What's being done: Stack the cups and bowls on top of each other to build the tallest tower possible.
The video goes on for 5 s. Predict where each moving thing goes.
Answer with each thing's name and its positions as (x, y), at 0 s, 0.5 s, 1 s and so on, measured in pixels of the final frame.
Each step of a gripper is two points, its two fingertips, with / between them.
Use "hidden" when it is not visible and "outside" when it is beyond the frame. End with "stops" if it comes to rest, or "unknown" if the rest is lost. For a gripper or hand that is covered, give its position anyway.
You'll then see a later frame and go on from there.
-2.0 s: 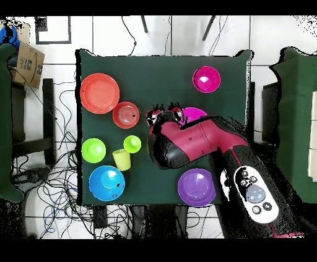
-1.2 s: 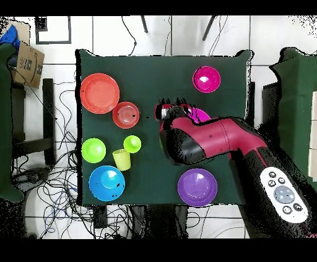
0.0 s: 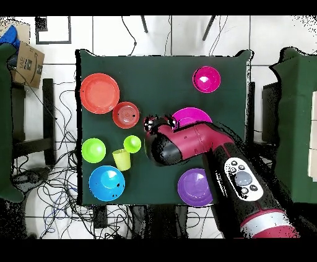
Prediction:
gripper: (154, 114)/(164, 115) (165, 115)/(175, 116) (172, 115)/(182, 117) (171, 119)/(181, 121) (172, 120)/(181, 122) (175, 115)/(185, 118) (169, 112)/(179, 114) (163, 112)/(172, 114) (154, 116)/(163, 118) (155, 119)/(164, 121) (166, 117)/(176, 119)

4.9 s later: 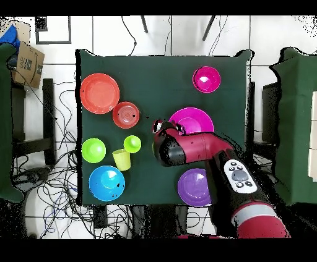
gripper: (163, 118)/(172, 120) (175, 113)/(185, 115) (174, 115)/(183, 118) (170, 119)/(179, 122) (167, 123)/(176, 125) (165, 127)/(173, 129) (162, 129)/(171, 131) (163, 125)/(171, 127) (167, 122)/(176, 124) (174, 120)/(182, 122) (176, 120)/(185, 123)

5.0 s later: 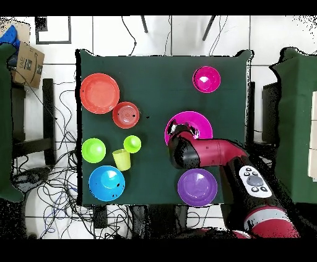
large magenta bowl: (188, 135) (188, 135) (188, 135) (188, 135) (188, 135) (191, 135) (196, 136) (200, 137) (202, 137) (204, 138) (205, 138)
gripper: (176, 120)/(185, 123) (178, 120)/(187, 123) (176, 118)/(185, 121) (171, 115)/(180, 117) (165, 119)/(173, 122) (167, 128)/(175, 130) (173, 126)/(179, 128) (178, 126)/(183, 128) (180, 127)/(187, 130) (181, 129)/(189, 132) (181, 129)/(189, 132)

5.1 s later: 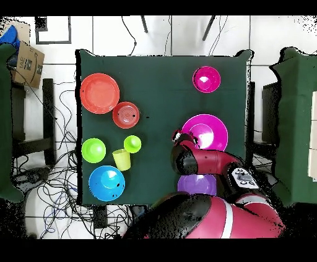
large magenta bowl: (205, 138) (205, 138) (207, 138) (211, 137) (213, 134) (215, 135) (223, 151) (226, 163) (225, 162) (225, 164) (223, 164)
gripper: (181, 129)/(189, 132) (181, 129)/(190, 132) (184, 129)/(189, 131) (190, 126)/(193, 127) (193, 125)/(194, 125) (198, 127)/(198, 127) (205, 140)/(205, 140) (208, 146)/(208, 146) (209, 144)/(209, 144) (205, 148)/(205, 148) (207, 143)/(207, 143)

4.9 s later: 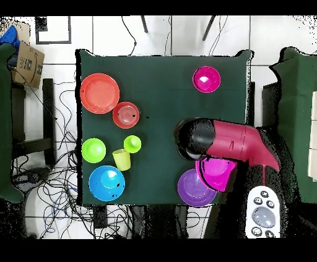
large magenta bowl: (223, 165) (223, 160) (226, 152) (229, 143) (231, 132) (233, 120) (231, 112) (221, 106) (216, 101) (216, 97) (215, 93)
gripper: (207, 144)/(207, 144) (209, 138)/(209, 138) (213, 131)/(213, 131) (215, 124)/(215, 124) (218, 114)/(218, 114) (222, 101)/(222, 101) (220, 94)/(220, 94) (210, 86)/(210, 86) (206, 81)/(206, 81) (207, 77)/(207, 77) (206, 72)/(206, 72)

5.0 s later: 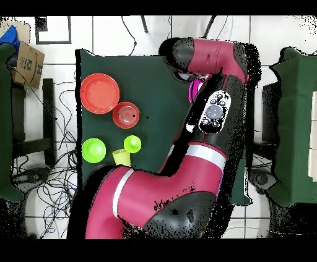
large magenta bowl: (215, 93) (215, 92) (215, 91) (215, 91) (212, 89) (210, 87) (210, 87) (209, 91) (207, 92) (201, 92) (195, 93)
gripper: (206, 72)/(206, 72) (205, 72)/(205, 72) (206, 72)/(206, 72) (206, 72)/(206, 72) (202, 70)/(202, 70) (199, 67)/(199, 67) (200, 67)/(201, 68) (198, 65)/(206, 71) stops

